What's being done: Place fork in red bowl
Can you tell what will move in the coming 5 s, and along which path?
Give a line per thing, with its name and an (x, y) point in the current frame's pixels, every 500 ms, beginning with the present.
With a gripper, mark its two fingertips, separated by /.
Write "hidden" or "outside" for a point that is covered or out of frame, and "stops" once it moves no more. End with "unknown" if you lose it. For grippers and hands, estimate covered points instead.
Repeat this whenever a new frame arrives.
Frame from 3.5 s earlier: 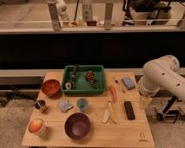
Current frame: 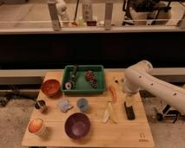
robot's right gripper: (128, 103)/(122, 85) (128, 102)/(122, 84) (129, 100)/(123, 83) (127, 95)/(122, 79) (124, 94)/(121, 79) (122, 93)/(119, 79) (122, 93)/(119, 78) (122, 92)/(119, 78) (121, 92)/(119, 78) (121, 92)/(119, 81) (120, 87)/(120, 85)

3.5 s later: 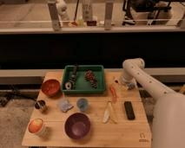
metal fork: (119, 84) (119, 84) (119, 84) (118, 84) (117, 85) (116, 85) (116, 85) (113, 84) (110, 83) (107, 82) (105, 81)
robot's right gripper: (122, 92)/(119, 78) (121, 92)/(119, 78) (121, 92)/(119, 81) (120, 87)/(120, 85) (120, 87)/(120, 86) (120, 87)/(120, 86) (120, 83)/(120, 82) (120, 82)/(120, 81) (123, 81)/(123, 79) (123, 78)/(123, 77) (118, 75)/(118, 74)

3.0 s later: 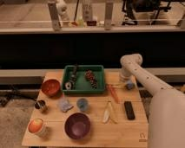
metal fork: (116, 85) (113, 84) (110, 83) (107, 82) (105, 81) (102, 80) (99, 79) (96, 78) (93, 77) (91, 76) (88, 75)
robot's right gripper: (120, 83)/(120, 82) (120, 82)/(120, 81) (123, 81)/(123, 79) (123, 78)/(123, 77) (118, 75)/(118, 74) (113, 74)/(113, 72) (109, 73)/(109, 71) (104, 72)/(104, 71) (101, 72)/(101, 70) (96, 72)/(96, 70) (93, 72)/(93, 70)

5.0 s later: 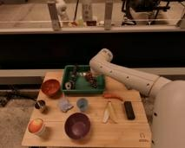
metal fork: (88, 75) (85, 75) (83, 75) (80, 76) (78, 76) (75, 76) (73, 77) (70, 77) (68, 77) (65, 78) (64, 78)
robot's right gripper: (93, 72)/(93, 70) (89, 71)/(89, 70) (86, 71)/(86, 70) (83, 72)/(82, 70) (80, 72)/(79, 70) (75, 72)/(75, 70) (71, 72)/(71, 71) (70, 73)/(69, 71) (68, 73)/(68, 72) (67, 74)/(66, 71) (66, 74)/(65, 72)

